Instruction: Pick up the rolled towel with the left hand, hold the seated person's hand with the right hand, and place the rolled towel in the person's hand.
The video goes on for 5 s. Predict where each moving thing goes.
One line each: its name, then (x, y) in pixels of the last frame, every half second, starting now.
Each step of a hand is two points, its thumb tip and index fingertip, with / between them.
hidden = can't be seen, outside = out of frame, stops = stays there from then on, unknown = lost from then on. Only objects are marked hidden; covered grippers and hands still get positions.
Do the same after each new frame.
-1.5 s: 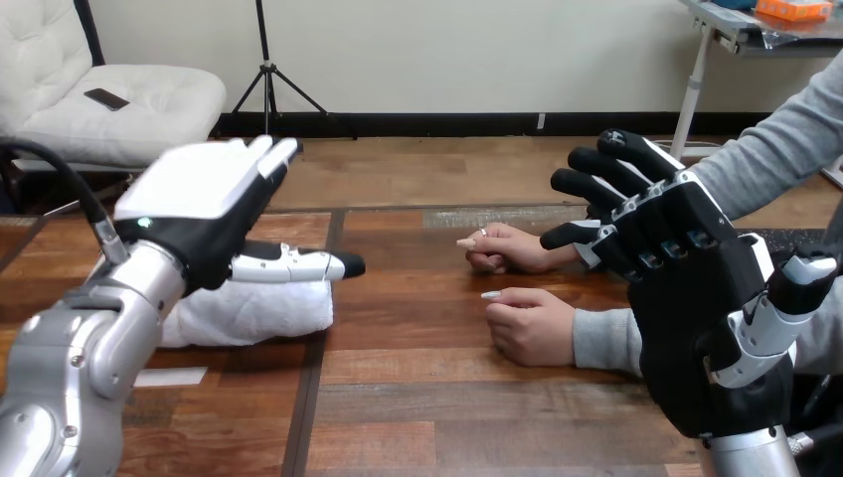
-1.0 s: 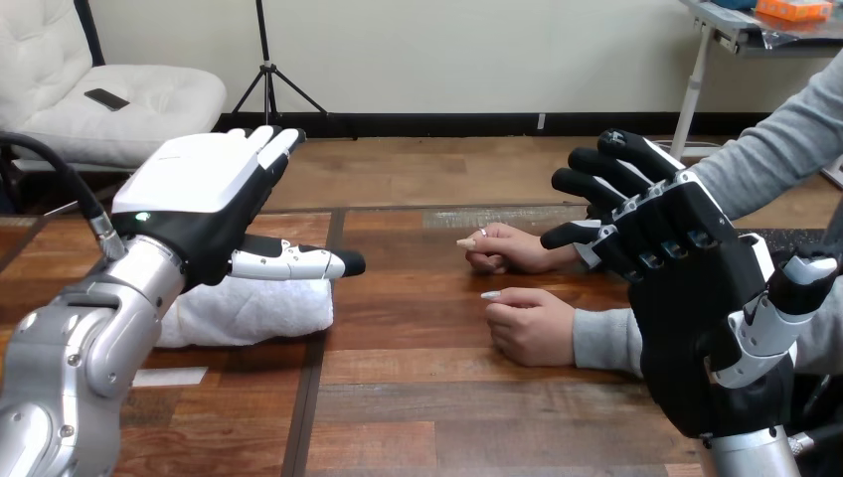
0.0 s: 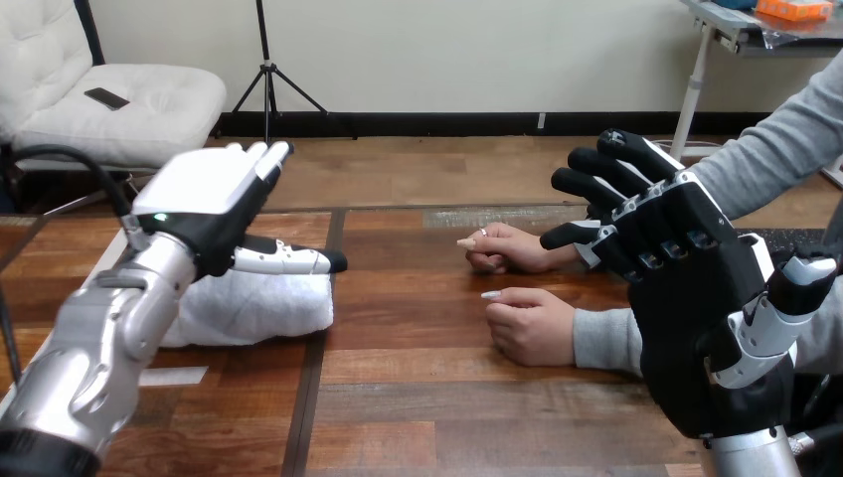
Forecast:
left robot hand: (345, 264)/(291, 148) (345, 276)/(294, 169) (345, 289)/(298, 190) (341, 306)/(297, 214) (325, 327)/(284, 237) (318, 331)/(279, 244) (308, 341)/(277, 250) (294, 344)/(274, 247) (278, 344)/(269, 252) (275, 343)/(266, 257) (274, 341)/(265, 261)
right robot hand: (796, 268)/(605, 137) (797, 268)/(606, 137) (798, 268)/(608, 136) (800, 269)/(610, 136) (801, 269)/(610, 136) (800, 269)/(609, 136) (800, 270)/(607, 136) (800, 270)/(608, 136) (802, 269)/(611, 136) (811, 267)/(615, 133) (821, 266)/(620, 129)
person's right hand (farther, with ring): (460, 244)/(477, 252) (459, 243)/(477, 252) (459, 243)/(477, 252) (458, 242)/(477, 252) (458, 242)/(477, 252) (458, 242)/(477, 252) (458, 242)/(477, 252) (458, 242)/(477, 252) (462, 241)/(479, 251) (479, 242)/(494, 251) (494, 244)/(508, 252)

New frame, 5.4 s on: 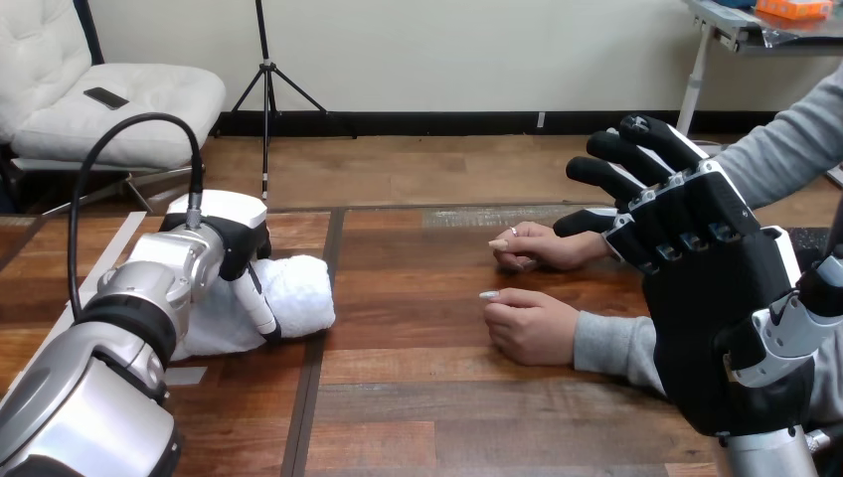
rolled white towel: (246, 307) (246, 303) (245, 299) (247, 300) (251, 304) (257, 313) (261, 318) (263, 321) stops
left robot hand: (277, 340)/(267, 260) (283, 343)/(265, 256) (288, 347)/(262, 253) (295, 348)/(267, 254) (288, 347)/(265, 256) (274, 348)/(267, 260) (265, 349)/(272, 264) stops
person's right hand (farther, with ring): (491, 244)/(506, 252) (489, 244)/(504, 252) (487, 245)/(503, 252) (483, 245)/(498, 252) (479, 243)/(495, 251) (476, 240)/(492, 249) (473, 238)/(490, 248) (470, 239)/(487, 248) stops

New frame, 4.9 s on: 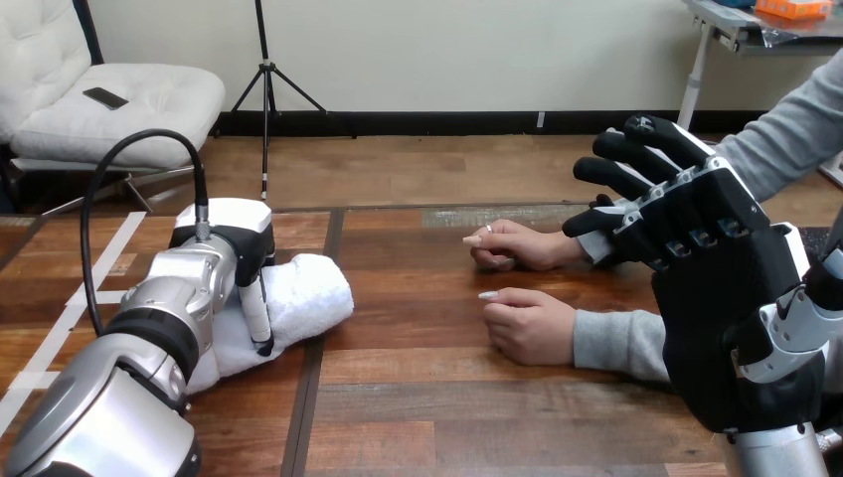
rolled white towel: (262, 324) (262, 327) (261, 325) (261, 324) (261, 327) (263, 333) (264, 337) (267, 336) (271, 332) (274, 329) (282, 324)
left robot hand: (265, 353)/(271, 268) (266, 356)/(269, 269) (269, 353)/(266, 269) (269, 354)/(266, 269) (279, 356)/(263, 270) (293, 356)/(265, 274) (300, 356)/(266, 276) (300, 357)/(270, 276) (296, 357)/(276, 274) (292, 357)/(282, 273) (298, 353)/(291, 267)

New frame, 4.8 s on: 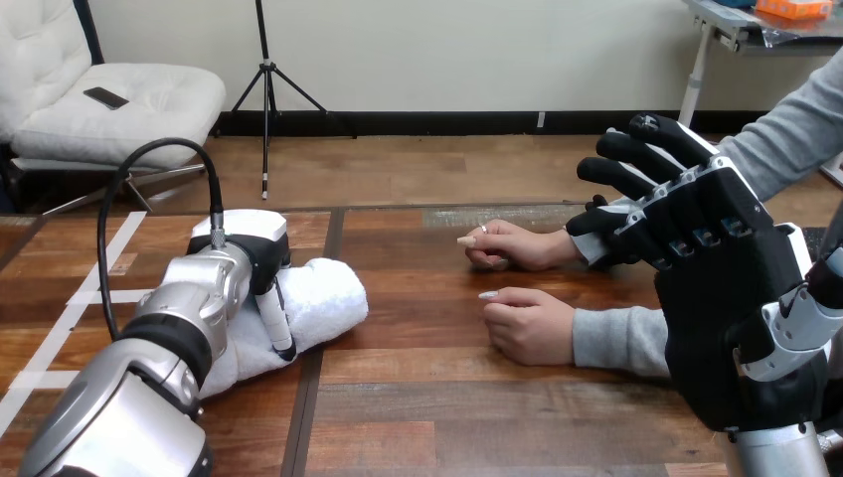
rolled white towel: (277, 327) (291, 319) (305, 312) (318, 305) (324, 308) (319, 321) (308, 334) (298, 347) (297, 357) (302, 339) (302, 308)
left robot hand: (290, 357)/(286, 271) (311, 347)/(299, 260) (331, 337)/(312, 249) (350, 328)/(324, 240) (362, 327)/(327, 241) (363, 337)/(316, 251) (356, 345)/(296, 259) (351, 355)/(278, 269) (353, 365)/(269, 279) (360, 348)/(261, 259) (364, 322)/(249, 222)
right robot hand: (835, 261)/(632, 121) (834, 261)/(631, 122) (833, 262)/(629, 123) (831, 263)/(627, 125) (818, 264)/(620, 132) (777, 268)/(603, 152) (712, 277)/(575, 188) (655, 286)/(553, 224) (634, 295)/(551, 248) (622, 282)/(552, 239) (622, 264)/(555, 207)

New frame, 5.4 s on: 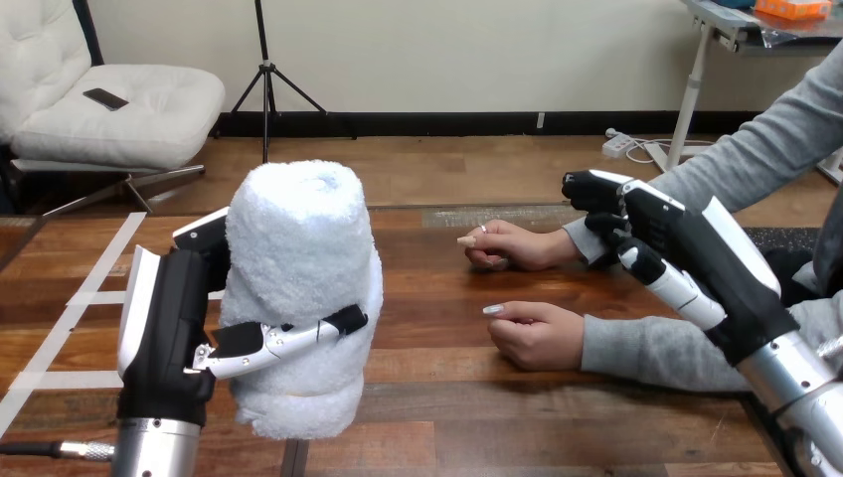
right robot hand: (622, 246)/(564, 181) (597, 268)/(562, 183) (578, 297)/(555, 210) (559, 317)/(548, 233) (546, 338)/(545, 258) (544, 350)/(548, 273) (546, 353)/(554, 279) (552, 352)/(559, 275) (557, 351)/(564, 272) (571, 361)/(571, 276) (589, 378)/(578, 287)

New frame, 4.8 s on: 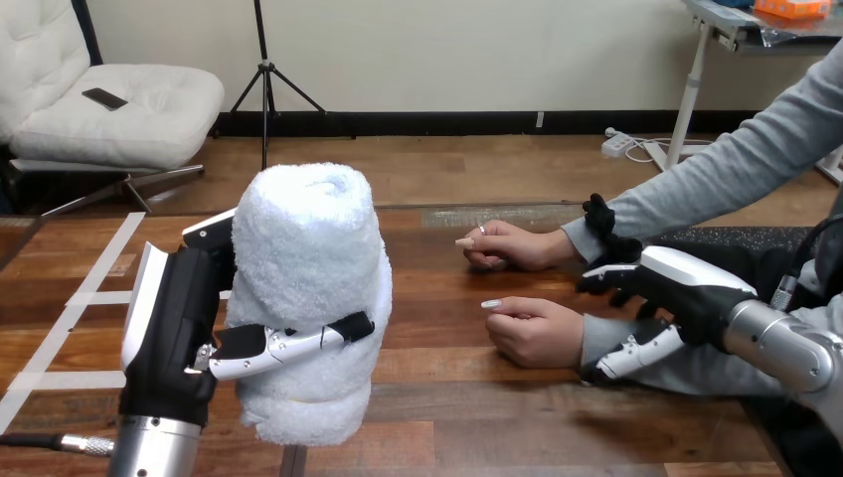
right robot hand: (587, 377)/(577, 286) (590, 380)/(580, 290) (593, 382)/(581, 294) (595, 384)/(584, 298) (594, 384)/(589, 302) (596, 389)/(593, 304) (597, 391)/(595, 305) (592, 386)/(592, 304) (586, 382)/(590, 302) stops
person's left hand (nearer): (483, 304)/(494, 323) (479, 303)/(490, 321) (479, 303)/(490, 321) (478, 304)/(489, 322) (474, 305)/(487, 323) (473, 306)/(486, 323) (472, 306)/(486, 323) (470, 306)/(485, 323) (469, 307)/(483, 323) (464, 310)/(479, 325) (459, 313)/(475, 328)

